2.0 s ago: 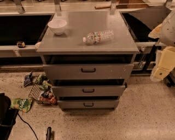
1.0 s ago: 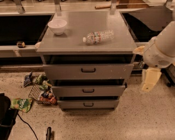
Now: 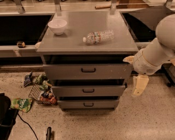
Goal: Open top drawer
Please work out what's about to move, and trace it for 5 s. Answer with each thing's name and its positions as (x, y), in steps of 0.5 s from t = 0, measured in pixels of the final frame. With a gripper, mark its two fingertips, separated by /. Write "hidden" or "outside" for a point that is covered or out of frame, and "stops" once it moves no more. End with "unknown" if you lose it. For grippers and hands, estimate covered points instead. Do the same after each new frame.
gray drawer with black handle: (88, 67) (88, 67) (88, 67) (88, 67) (88, 67) (88, 68) (88, 71) stops
robot gripper with yellow fingers: (123, 60)/(134, 96) (118, 60)/(129, 93) (114, 59)/(125, 89) (113, 60)/(122, 87) (112, 61)/(119, 85) (111, 64)/(116, 83) (112, 70)/(114, 79) (112, 73)/(114, 80) (112, 73)/(114, 79) (112, 71)/(115, 82) (109, 66)/(119, 89)

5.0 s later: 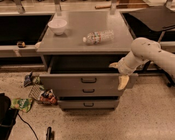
gray drawer with black handle: (89, 72) (89, 72) (89, 72) (89, 72) (89, 72) (89, 72) (89, 72) (89, 72) (89, 73) (89, 75) (89, 79)
robot gripper with yellow fingers: (109, 66)/(119, 89) (108, 69)/(122, 97) (107, 74)/(122, 102) (113, 89)/(118, 99) (117, 92)/(118, 94) (114, 78)/(124, 96) (114, 68)/(131, 97) (113, 72)/(130, 98) (113, 74)/(126, 98) (114, 78)/(122, 97) (114, 85)/(118, 94)

